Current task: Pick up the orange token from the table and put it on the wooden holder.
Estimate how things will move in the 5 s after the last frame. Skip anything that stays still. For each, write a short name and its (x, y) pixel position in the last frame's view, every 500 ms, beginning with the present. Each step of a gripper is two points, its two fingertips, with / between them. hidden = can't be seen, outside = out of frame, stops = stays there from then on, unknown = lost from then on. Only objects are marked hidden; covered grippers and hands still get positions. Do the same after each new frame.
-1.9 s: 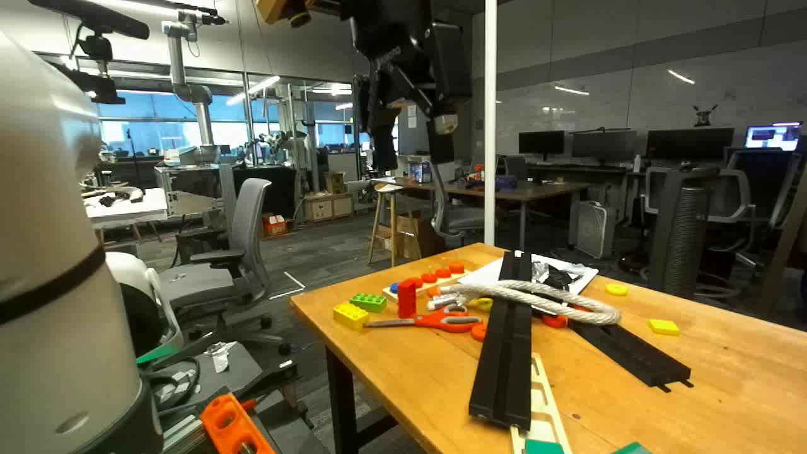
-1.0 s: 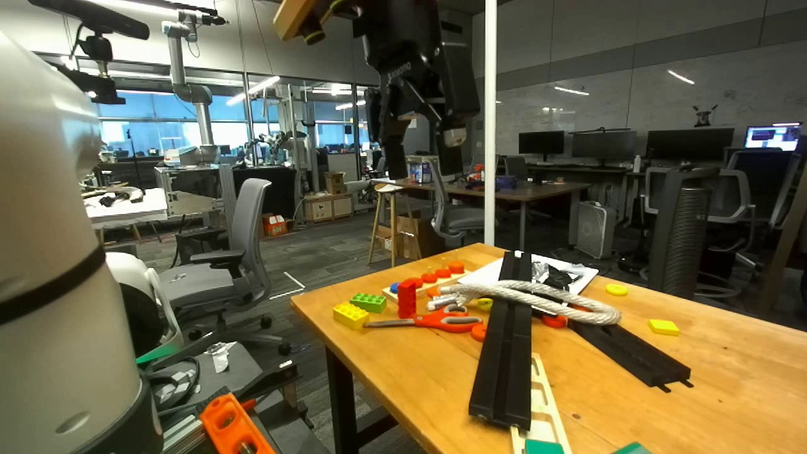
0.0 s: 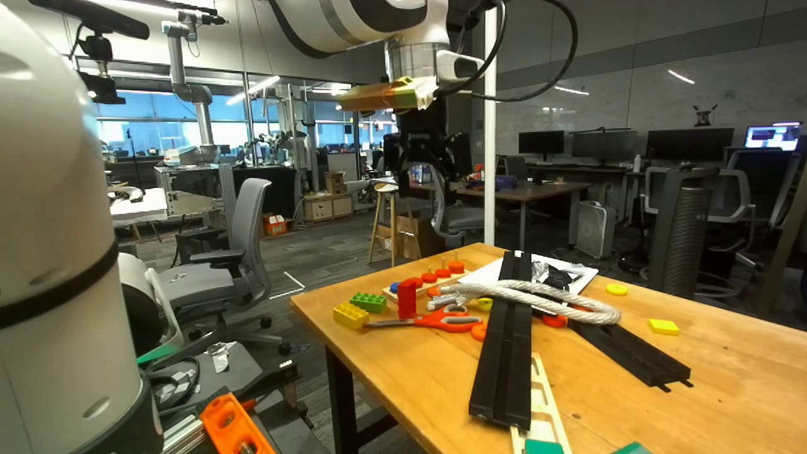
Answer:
gripper: (451, 203)/(408, 197) (446, 225)/(400, 220) (460, 244)/(412, 244) (464, 254)/(423, 258) (455, 267)/(422, 273) (447, 274)/(416, 281) (448, 279)/(418, 285) (451, 283)/(424, 291) (453, 287)/(427, 296) (457, 287)/(433, 301) (457, 287)/(434, 301)

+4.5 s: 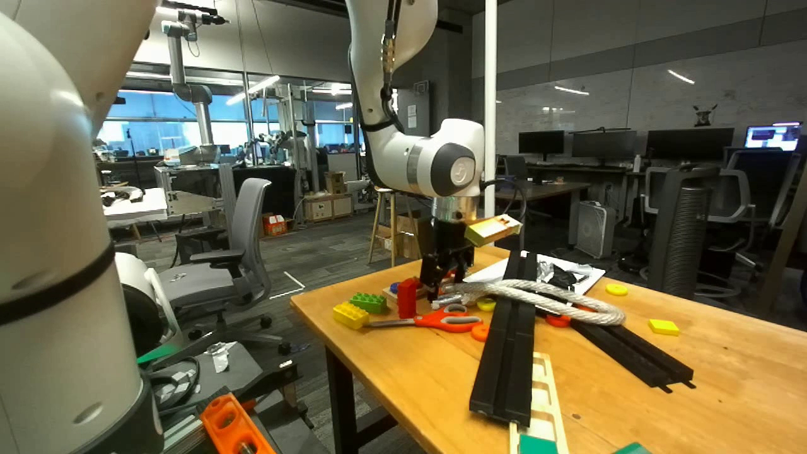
orange round token: (435, 291) (435, 291) (435, 291) (435, 291) (435, 291) (438, 290) (438, 282) (435, 266) (430, 259) stops
gripper: (457, 287)/(434, 301) (457, 287)/(434, 301) (456, 286)/(431, 300) (450, 285)/(425, 298) (448, 285)/(427, 296) (443, 287)/(432, 293) (443, 281)/(430, 286) (442, 262)/(429, 267) (433, 257)/(420, 262) (422, 254)/(408, 258) (422, 255)/(408, 259)

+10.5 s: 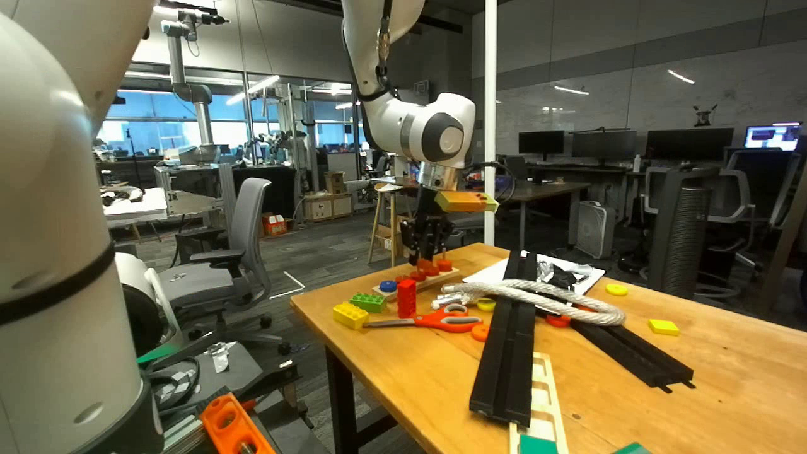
orange round token: (425, 264) (422, 264) (421, 263) (419, 262) (417, 262) (417, 262) (414, 262) (412, 262) (409, 262) stops
wooden peg holder: (417, 279) (416, 279) (414, 278) (412, 277) (411, 277) (411, 277) (408, 277) (406, 277) (403, 277) stops
gripper: (427, 263)/(414, 264) (424, 262)/(411, 264) (423, 262)/(410, 264) (420, 262)/(407, 263) (421, 261)/(408, 263) (420, 262)/(406, 263) (417, 262)/(404, 264) (416, 262)/(402, 263) (413, 262)/(399, 263) stops

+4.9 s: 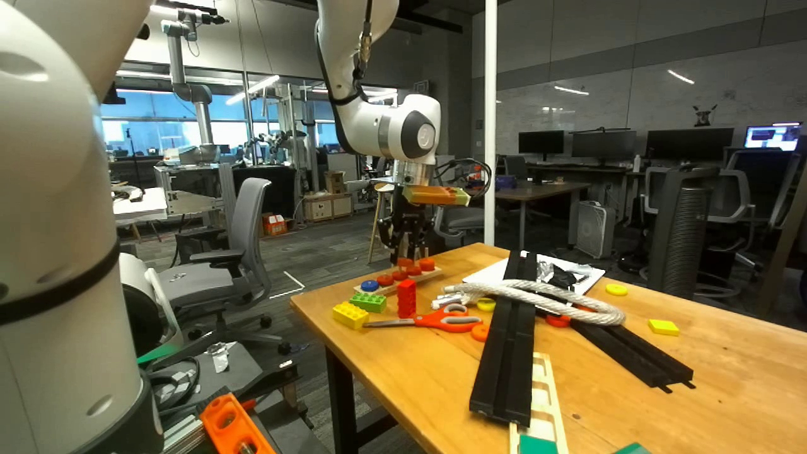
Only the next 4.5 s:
gripper: (409, 262)/(395, 263) (406, 261)/(391, 263) (401, 262)/(386, 264) (400, 264)/(384, 265) (398, 269)/(382, 270) (407, 266)/(375, 268) (430, 231)/(391, 232) (449, 160)/(405, 163) (437, 137)/(391, 142) (417, 141)/(384, 145)

